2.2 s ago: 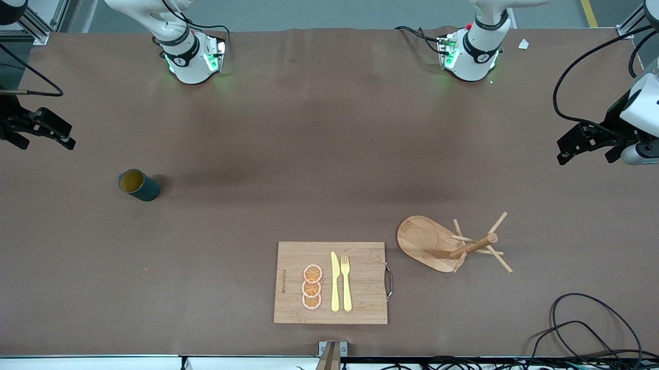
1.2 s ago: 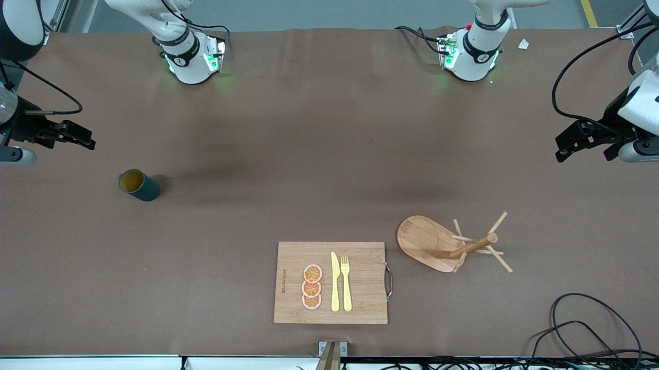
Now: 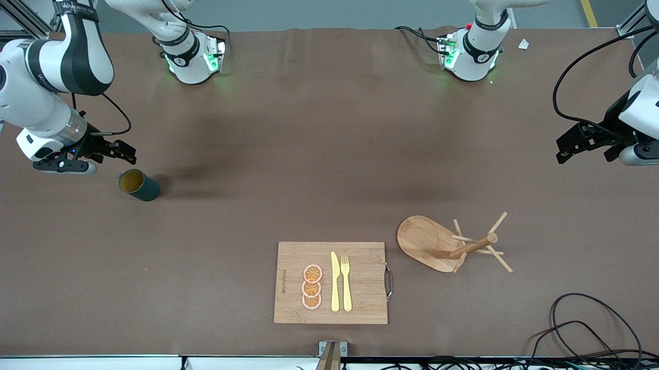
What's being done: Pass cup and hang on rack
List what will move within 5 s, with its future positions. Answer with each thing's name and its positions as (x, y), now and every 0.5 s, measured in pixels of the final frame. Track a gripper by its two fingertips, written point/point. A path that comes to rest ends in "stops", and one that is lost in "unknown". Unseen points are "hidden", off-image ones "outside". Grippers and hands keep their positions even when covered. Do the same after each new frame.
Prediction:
dark teal mug: (139, 185) (139, 185) (139, 185) (139, 185) (139, 185) (139, 185) (140, 185) (141, 185) (144, 184) (136, 180) (186, 167)
robot's right gripper: (102, 160)/(133, 161) (104, 167)/(134, 169) (116, 178)/(144, 180) (124, 179)/(151, 181) (129, 181)/(155, 182) (135, 182)/(154, 184) (142, 183)/(150, 184) (145, 184)/(146, 184) (149, 182)/(150, 182) (142, 177)/(143, 177) (199, 162)/(200, 162)

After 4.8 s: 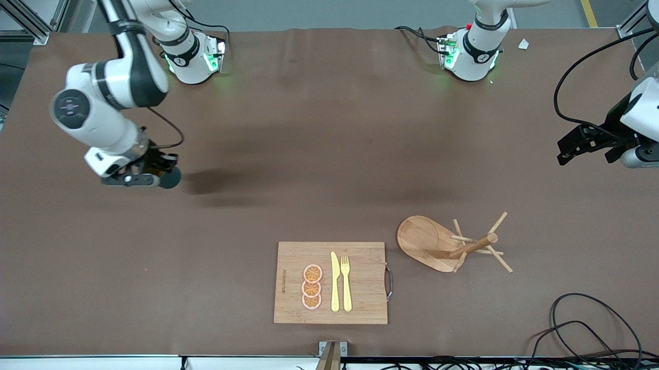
dark teal mug: (162, 174) (216, 159) (276, 150) (316, 150) (334, 152) stops
robot's left gripper: (562, 162)/(606, 159) (562, 162)/(606, 160) (562, 162)/(606, 160) (561, 164)/(604, 161) (564, 176)/(607, 173) (551, 180)/(592, 178) (544, 177)/(584, 174) (511, 168)/(550, 159) (464, 153)/(500, 139) (413, 137)/(448, 121) (363, 128)/(393, 109)
robot's right gripper: (170, 169)/(171, 169) (224, 154)/(225, 154) (284, 146)/(285, 146) (326, 150)/(327, 150) (341, 155)/(342, 156) (347, 158)/(348, 159) (342, 153)/(355, 163) (334, 146)/(356, 164) (300, 141)/(327, 158) (211, 140)/(247, 151) (135, 159)/(173, 164)

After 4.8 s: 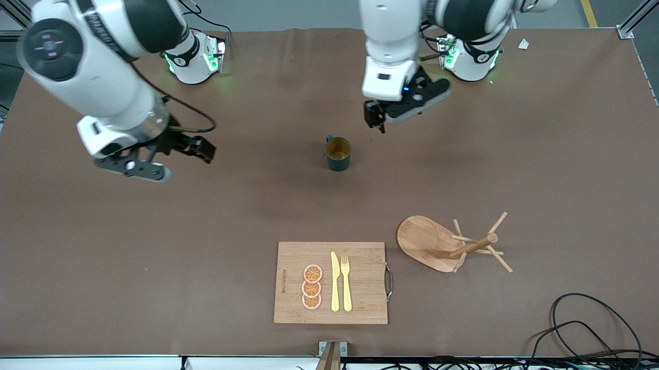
dark teal mug: (338, 153) (338, 153) (338, 153) (338, 153) (338, 153) (338, 154) (338, 155) (334, 157) (335, 160) (353, 177) (375, 197)
robot's left gripper: (383, 130)/(416, 113) (345, 130)/(371, 111) (325, 134)/(346, 117) (325, 142)/(344, 126) (324, 149)/(343, 136) (327, 151)/(341, 141) (331, 151)/(338, 145) (325, 153)/(330, 149) (319, 151)/(324, 146) (336, 162)/(340, 156) (362, 185)/(365, 178)
robot's right gripper: (169, 152)/(207, 159) (99, 164)/(138, 167) (33, 161)/(77, 160) (6, 161)/(52, 156) (17, 161)/(62, 155) (22, 162)/(67, 155) (22, 157)/(67, 150) (24, 150)/(70, 143) (37, 147)/(81, 143) (32, 146)/(75, 144) (34, 146)/(75, 148)

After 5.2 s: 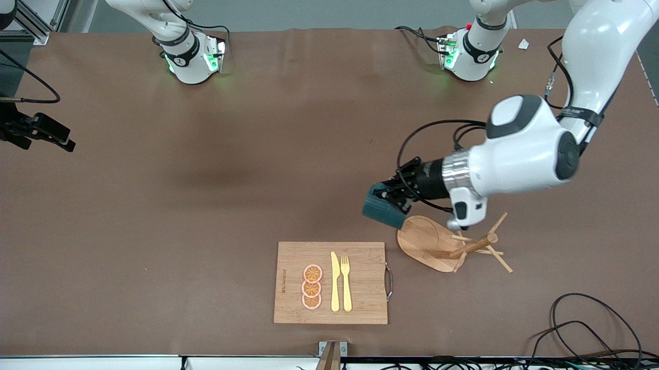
dark teal mug: (386, 207) (416, 226) (429, 233) (442, 235) (451, 235) stops
robot's left gripper: (377, 194)/(380, 187) (413, 213)/(415, 206) (429, 220)/(430, 214) (444, 222)/(445, 216) (454, 221)/(454, 215) (458, 222)/(458, 216) (459, 226)/(459, 216) (467, 225)/(470, 199) (467, 198)/(487, 181) (473, 188)/(502, 180) (499, 178)/(535, 174)
robot's right gripper: (31, 146)/(72, 148) (31, 144)/(72, 147) (25, 144)/(67, 147) (19, 143)/(61, 147) (19, 143)/(62, 147) (19, 143)/(62, 147) (21, 143)/(64, 146) (28, 144)/(71, 146) (29, 144)/(72, 146) (28, 144)/(71, 146) (18, 143)/(63, 144)

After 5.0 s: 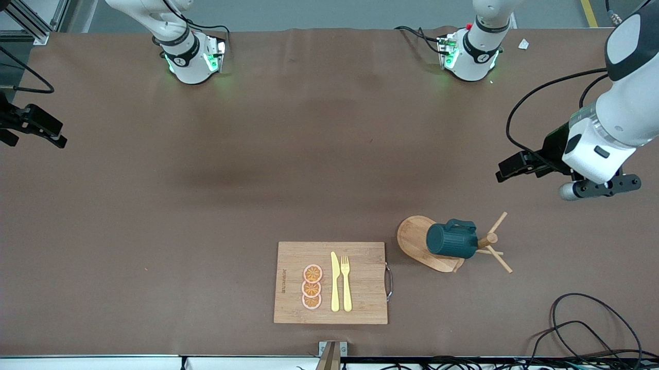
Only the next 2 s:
robot's left gripper: (499, 179)/(534, 175) (525, 165)/(564, 162) (553, 138)/(595, 136) (563, 116)/(609, 113) (558, 127)/(604, 125)

